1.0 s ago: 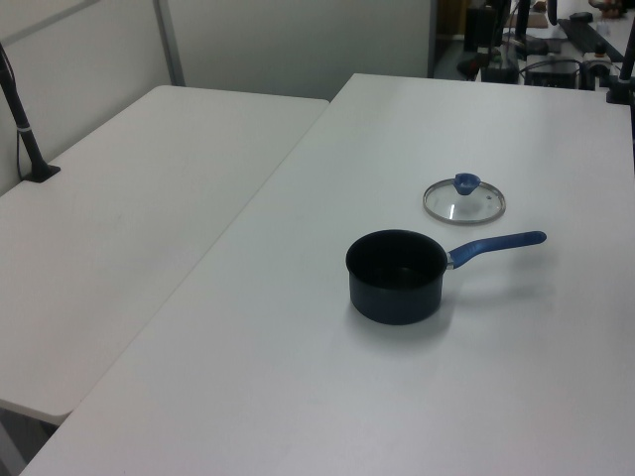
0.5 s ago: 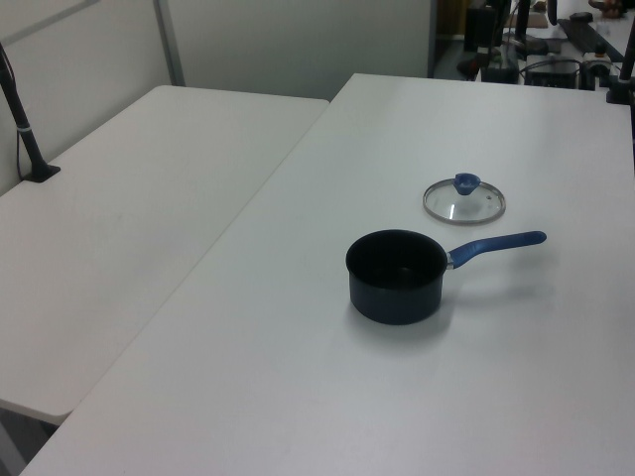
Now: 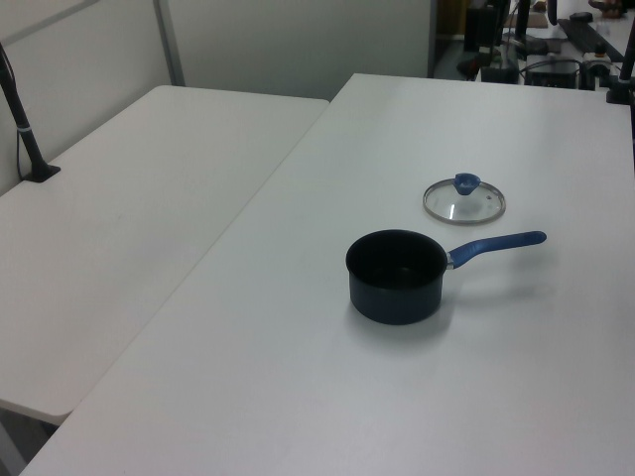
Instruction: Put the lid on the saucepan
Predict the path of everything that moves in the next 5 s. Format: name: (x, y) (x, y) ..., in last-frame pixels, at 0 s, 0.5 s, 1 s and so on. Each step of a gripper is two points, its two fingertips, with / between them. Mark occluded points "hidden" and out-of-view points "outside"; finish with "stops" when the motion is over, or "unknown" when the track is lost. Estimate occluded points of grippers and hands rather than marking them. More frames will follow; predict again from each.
glass lid with blue knob: (464, 200) (464, 200) (464, 200) (464, 200) (462, 201) (460, 201) (460, 201) (460, 203) (439, 165) (409, 222) (396, 256)
gripper: (489, 47)/(478, 67) (499, 85)/(490, 104) (486, 137)/(468, 156) (476, 164)/(453, 181) (473, 167)/(450, 184) (467, 160)/(444, 177) (464, 178)/(443, 194) (461, 183)/(446, 195) (438, 142)/(423, 154) (398, 195)/(381, 209) (391, 228)/(374, 245)

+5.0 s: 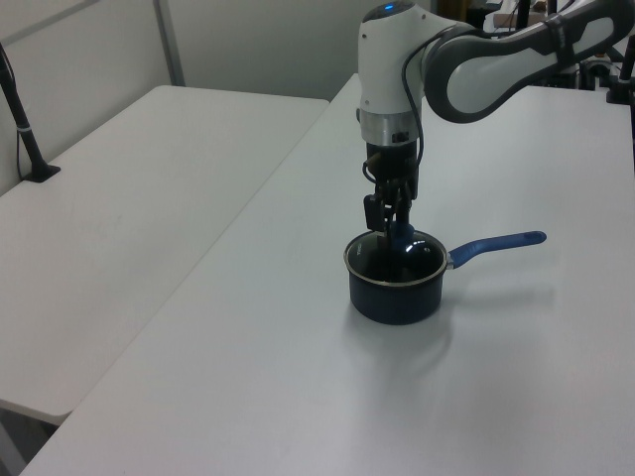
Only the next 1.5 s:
gripper: (391, 228)/(374, 245) (388, 228)/(369, 245) (385, 207)/(357, 230) (433, 101)/(403, 119)

